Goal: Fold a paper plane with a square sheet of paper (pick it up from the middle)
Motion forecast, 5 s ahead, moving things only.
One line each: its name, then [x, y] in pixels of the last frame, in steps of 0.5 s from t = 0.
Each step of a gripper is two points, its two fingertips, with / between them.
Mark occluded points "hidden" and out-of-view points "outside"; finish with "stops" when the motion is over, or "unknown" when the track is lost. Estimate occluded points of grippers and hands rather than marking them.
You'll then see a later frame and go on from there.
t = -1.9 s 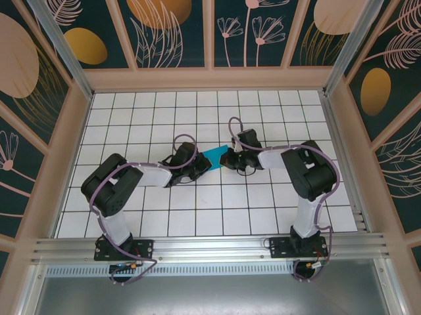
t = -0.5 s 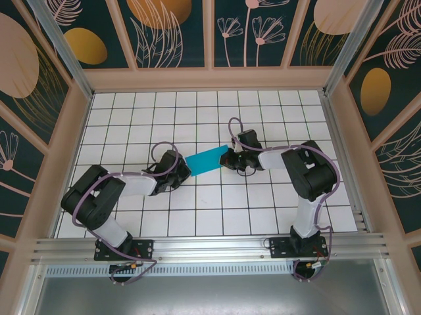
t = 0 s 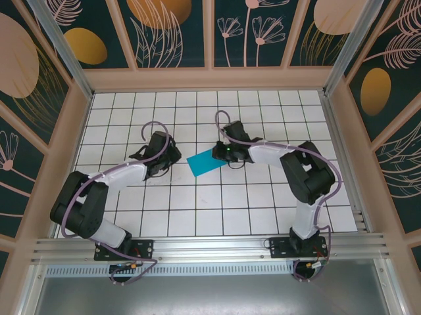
blue folded paper: [210, 161] [210, 161] [219, 166] stops
robot's left gripper: [174, 155]/[177, 153] [163, 159]/[169, 155] [165, 162]/[171, 159] [179, 165]/[188, 161] [193, 171]/[204, 166] [200, 176]/[210, 171] [201, 179]/[211, 174] [204, 178]/[213, 174] [212, 169]/[220, 165] [215, 169]/[223, 165] [216, 166]/[219, 164]
robot's right gripper: [214, 154]/[215, 155] [194, 158]/[195, 158] [211, 175]/[214, 174] [224, 156]/[233, 158] [224, 153]/[232, 154] [225, 152]/[232, 154] [225, 152]/[232, 154] [226, 152]/[232, 154] [226, 152]/[232, 154] [226, 152]/[232, 154] [228, 164]/[233, 166]

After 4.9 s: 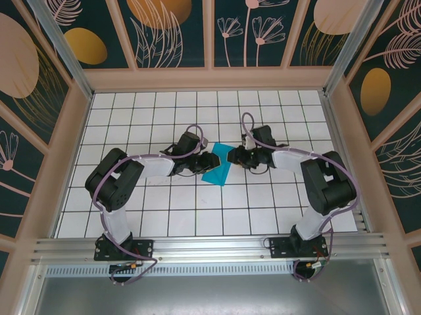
robot's right gripper: [227, 159]/[233, 162] [225, 165]/[230, 168] [223, 164]/[225, 165] [228, 167]/[228, 167] stops

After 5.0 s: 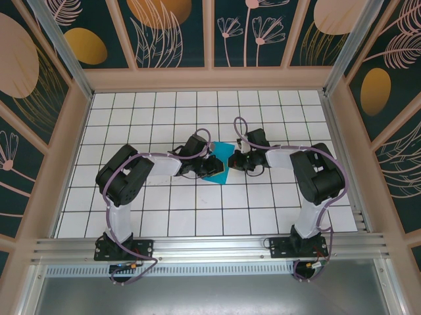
robot's left gripper: [222, 171]/[224, 170] [221, 172]/[223, 170] [220, 171]/[222, 170] [219, 171]/[221, 170] [219, 171]/[220, 170] [219, 162]/[221, 162] [217, 164]/[219, 163] [210, 160]/[214, 159] [200, 152]/[205, 150] [215, 159]/[216, 159] [214, 162]/[215, 162]

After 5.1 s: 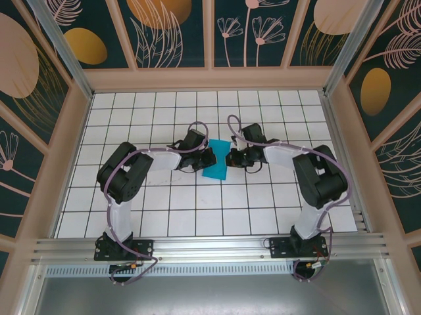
robot's left gripper: [214, 162]/[214, 162] [214, 162]/[214, 162] [214, 162]/[214, 162] [214, 162]/[214, 162] [214, 162]/[214, 162] [214, 162]/[214, 162] [214, 162]/[214, 162] [214, 162]/[214, 162] [216, 163]/[217, 163] [222, 168]/[222, 167] [220, 170]/[220, 170]
robot's right gripper: [226, 163]/[227, 163] [217, 173]/[218, 173] [221, 177]/[221, 177] [221, 178]/[222, 178] [219, 173]/[220, 173] [222, 176]/[222, 176] [228, 177]/[229, 177] stops

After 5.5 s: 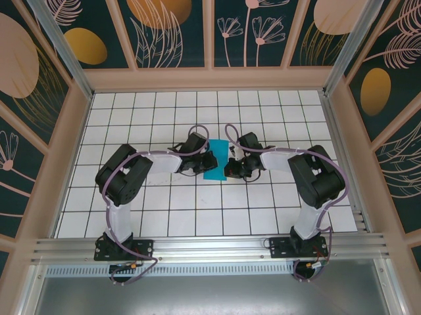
blue folded paper: [216, 159] [216, 159] [216, 159] [216, 159] [216, 159] [217, 159] [217, 158] [217, 158] [217, 157] [211, 154] [194, 150]
robot's left gripper: [214, 165]/[215, 165] [205, 158]/[208, 157] [201, 152]/[204, 151] [210, 165]/[213, 164] [211, 164]/[213, 162] [210, 165]/[214, 163] [211, 167]/[216, 164] [213, 164]/[219, 160] [217, 160]/[221, 159] [219, 158]/[219, 158] [199, 137]/[199, 137]
robot's right gripper: [226, 176]/[226, 177] [226, 176]/[226, 176] [226, 174]/[226, 174] [229, 156]/[235, 158] [225, 161]/[229, 162] [226, 160]/[227, 160] [228, 159]/[228, 159] [230, 158]/[230, 158] [230, 158]/[231, 158] [242, 144]/[254, 149] [249, 149]/[266, 156]

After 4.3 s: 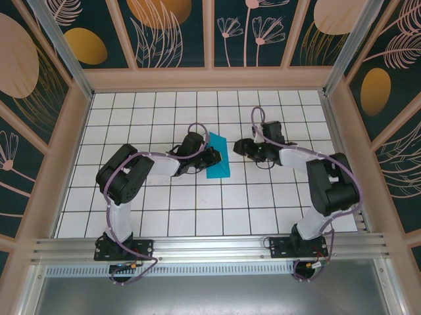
blue folded paper: [218, 156] [201, 152] [183, 147] [171, 145] [182, 150] [189, 152] [191, 154] [191, 154] [196, 158] [203, 159] [209, 159]
robot's left gripper: [220, 158]/[221, 158] [211, 148]/[211, 148] [176, 140]/[176, 140] [178, 150]/[179, 150] [185, 157]/[188, 157] [194, 148]/[209, 148] [164, 149]/[184, 141] [147, 158]/[167, 147] [157, 156]/[171, 149] [186, 152]/[191, 150] [202, 153]/[205, 151]
robot's right gripper: [234, 149]/[243, 153] [247, 149]/[264, 156] [252, 147]/[269, 155] [254, 147]/[270, 156] [258, 146]/[273, 156] [256, 147]/[271, 156] [218, 137]/[227, 139] [185, 152]/[189, 152] [192, 160]/[196, 159] [211, 156]/[220, 157] [220, 162]/[229, 167]

